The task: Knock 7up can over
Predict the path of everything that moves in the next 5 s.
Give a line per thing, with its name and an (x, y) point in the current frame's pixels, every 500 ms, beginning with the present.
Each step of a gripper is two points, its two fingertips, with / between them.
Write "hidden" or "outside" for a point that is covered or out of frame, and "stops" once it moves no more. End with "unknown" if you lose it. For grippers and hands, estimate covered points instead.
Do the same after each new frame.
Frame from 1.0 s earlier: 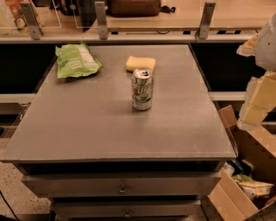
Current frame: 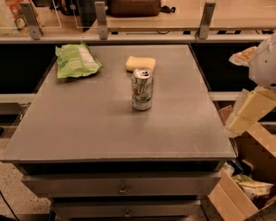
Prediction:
robot gripper: (229, 133)/(231, 60) (197, 128)/(208, 65) (169, 125)/(183, 70) (161, 124)/(176, 71) (158, 124)/(172, 73) (153, 119)/(170, 76) (147, 114)/(166, 76) (142, 111)/(162, 73) (138, 110)/(159, 70) (132, 110)/(151, 74) (126, 102)/(139, 81)

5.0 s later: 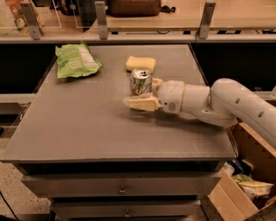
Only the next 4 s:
silver and green 7up can: (141, 89) (140, 86) (139, 82) (146, 76) (153, 69) (163, 73) (172, 81) (178, 92) (181, 102)
robot gripper: (126, 102)/(139, 81) (128, 99)/(136, 80) (129, 96)/(134, 78) (138, 90)/(140, 73) (147, 85)/(146, 68) (162, 90)/(159, 72) (176, 99)/(169, 79) (186, 110)/(176, 89) (191, 120)/(179, 99)

